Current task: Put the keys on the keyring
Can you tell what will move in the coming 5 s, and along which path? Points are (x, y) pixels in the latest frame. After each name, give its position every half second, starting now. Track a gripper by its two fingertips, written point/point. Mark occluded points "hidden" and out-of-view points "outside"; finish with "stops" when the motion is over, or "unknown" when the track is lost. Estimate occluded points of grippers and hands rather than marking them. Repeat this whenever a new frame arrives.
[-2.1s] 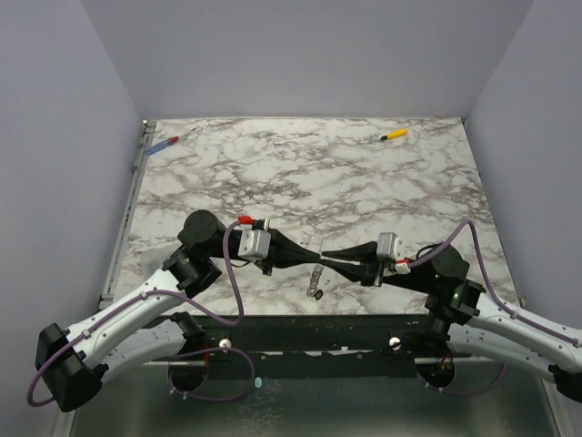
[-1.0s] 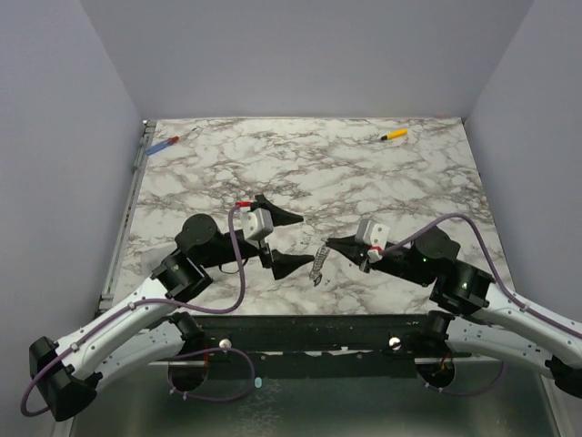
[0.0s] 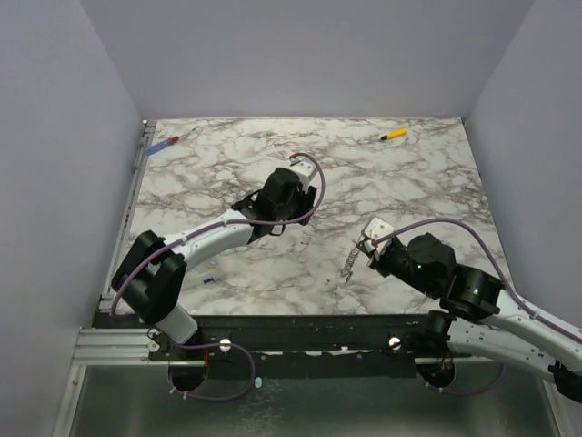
metal keyring holder with rings: (352, 259) (350, 264) (353, 259) (351, 261) (349, 264) (344, 269) (331, 274) (330, 261) (329, 262) (322, 269) (318, 276)
small silver key: (315, 230) (315, 230) (315, 230) (315, 230) (316, 217) (317, 201) (305, 232) (299, 223) (302, 229) (310, 245) (312, 254)
robot's left gripper: (300, 203)/(312, 209) (311, 208)/(319, 212) (310, 214)/(317, 217) (314, 214)/(314, 214) (317, 205)/(317, 205) (316, 191)/(316, 191) (304, 226)/(304, 226) (304, 218)/(304, 218) (304, 222)/(304, 222) (310, 242)/(310, 242) (313, 249)/(313, 249)
robot's right gripper: (359, 243)/(359, 243) (359, 247)/(359, 247) (358, 247)/(358, 247) (357, 249)/(357, 249) (355, 250)/(355, 250) (349, 252)/(349, 252) (337, 258)/(337, 258) (331, 254)/(331, 254) (334, 247)/(334, 247) (323, 258)/(323, 258) (322, 260)/(322, 260)

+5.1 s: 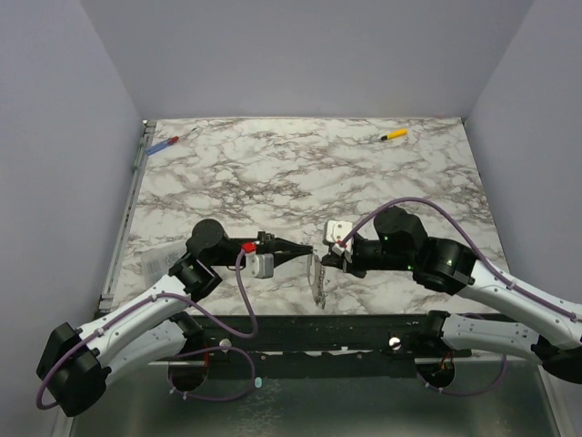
metal keyring holder with rings: (317, 277) (318, 268) (318, 269) (319, 276) (321, 276) (318, 275) (320, 273) (323, 273) (323, 272) (322, 267) (321, 262)
small silver key: (313, 256) (316, 259) (316, 263) (316, 267) (316, 268) (316, 269) (316, 268) (315, 266) (317, 263) (317, 258) (317, 253)
robot's left gripper: (313, 250)/(313, 250) (314, 256)/(314, 256) (315, 259)/(315, 259) (316, 263)/(316, 263) (317, 265)/(317, 265) (316, 265)/(316, 265) (316, 265)/(316, 265) (316, 261)/(316, 263) (316, 250)/(315, 270) (316, 243)/(317, 259) (318, 239)/(319, 249)
robot's right gripper: (322, 261)/(322, 261) (321, 262)/(321, 262) (321, 263)/(321, 263) (322, 264)/(322, 264) (324, 264)/(324, 264) (323, 268)/(323, 268) (324, 268)/(324, 268) (326, 261)/(326, 261) (326, 259)/(326, 259) (325, 253)/(325, 253) (323, 247)/(323, 247)

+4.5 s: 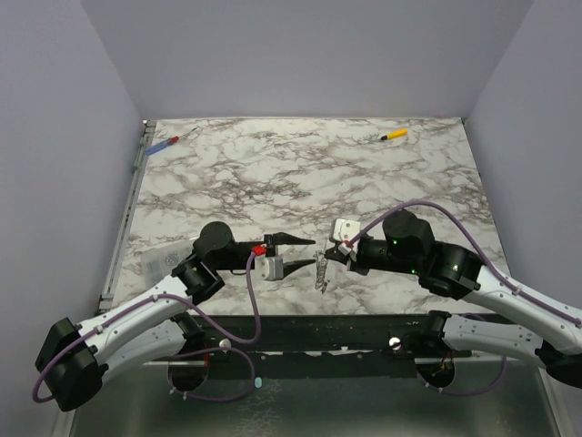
metal keyring holder with rings: (322, 267) (321, 262) (321, 260) (321, 259) stops
robot's left gripper: (316, 243)/(316, 260) (318, 239)/(319, 249) (319, 239)/(320, 248) (320, 244)/(320, 244) stops
robot's right gripper: (325, 253)/(325, 253) (323, 247)/(323, 247) (322, 246)/(322, 246) (322, 245)/(322, 245) (322, 249)/(323, 243) (322, 254)/(328, 232) (319, 253)/(323, 235) (315, 250)/(318, 238) (314, 246)/(316, 238) (315, 247)/(317, 239) (316, 243)/(316, 243)

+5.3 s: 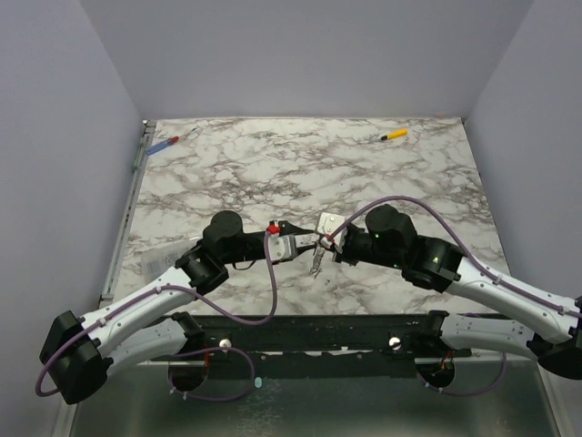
metal keyring holder with rings: (318, 255) (320, 253) (321, 255) (322, 255) (323, 254) (327, 255) (331, 252) (334, 246) (323, 258) (317, 266) (314, 270)
small silver key: (317, 248) (319, 244) (318, 245) (320, 245) (322, 245) (325, 244) (331, 239) (331, 240) (319, 251) (312, 259) (310, 262)
robot's left gripper: (315, 233)/(317, 245) (316, 235)/(317, 243) (317, 238)/(317, 240) (318, 238)/(318, 238) (318, 238)/(318, 238) (312, 226)/(316, 249) (289, 199)/(308, 231) (286, 208)/(300, 235) (306, 238)/(309, 260) (310, 243)/(312, 258) (311, 245)/(312, 257)
robot's right gripper: (319, 242)/(319, 242) (322, 238)/(322, 238) (321, 240)/(321, 240) (323, 238)/(323, 238) (325, 236)/(325, 236) (329, 234)/(329, 234) (335, 232)/(335, 232) (330, 238)/(330, 238) (319, 250)/(319, 250) (315, 255)/(315, 255) (313, 255)/(313, 255)

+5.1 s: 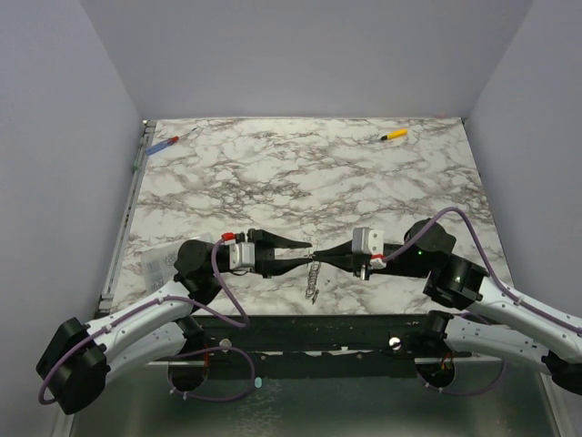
metal keyring holder with rings: (314, 270) (313, 268) (313, 263) (313, 258) (314, 257) (314, 260) (314, 259) (314, 259) (315, 262) (315, 262) (322, 257)
small silver key: (310, 262) (311, 261) (311, 259) (313, 254) (314, 251) (314, 254) (314, 255) (314, 255) (314, 255) (313, 255) (316, 246)
robot's left gripper: (312, 245)/(312, 257) (312, 252)/(313, 253) (313, 250)/(313, 250) (313, 245)/(313, 245) (315, 242)/(315, 242) (315, 246)/(315, 246) stops
robot's right gripper: (313, 255)/(313, 255) (310, 255)/(310, 255) (311, 257)/(311, 250) (317, 258)/(320, 231) (317, 254)/(319, 232) (316, 252)/(317, 238) (315, 251)/(316, 237) (315, 252)/(315, 241) (314, 248)/(314, 244) (314, 246)/(314, 246) (321, 242)/(321, 242)

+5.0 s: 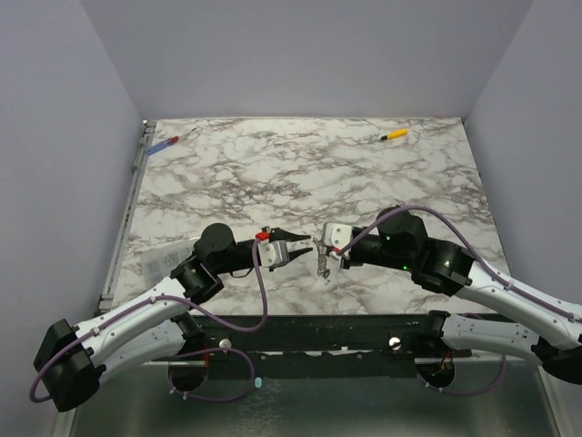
metal keyring holder with rings: (322, 257) (320, 257) (321, 258) (320, 258) (319, 257) (317, 257) (316, 258) (316, 258) (324, 259) (317, 255) (312, 243)
small silver key: (316, 246) (316, 246) (316, 247) (316, 248) (316, 249) (316, 248) (316, 247) (316, 249) (312, 252) (309, 248) (305, 241)
robot's left gripper: (312, 238)/(313, 248) (313, 238)/(314, 247) (314, 239)/(315, 244) (315, 243)/(315, 243) (316, 243)/(316, 243) (315, 240)/(316, 244) (314, 236)/(316, 250) (314, 237)/(316, 249) (314, 243)/(315, 245) (313, 240)/(313, 241) (307, 231)/(307, 232)
robot's right gripper: (321, 242)/(321, 242) (321, 241)/(321, 241) (320, 243)/(320, 243) (319, 242)/(319, 242) (322, 241)/(322, 241) (322, 240)/(322, 240) (319, 241)/(319, 241) (317, 245)/(317, 245) (314, 246)/(314, 246) (315, 247)/(316, 241) (316, 242)/(320, 227)

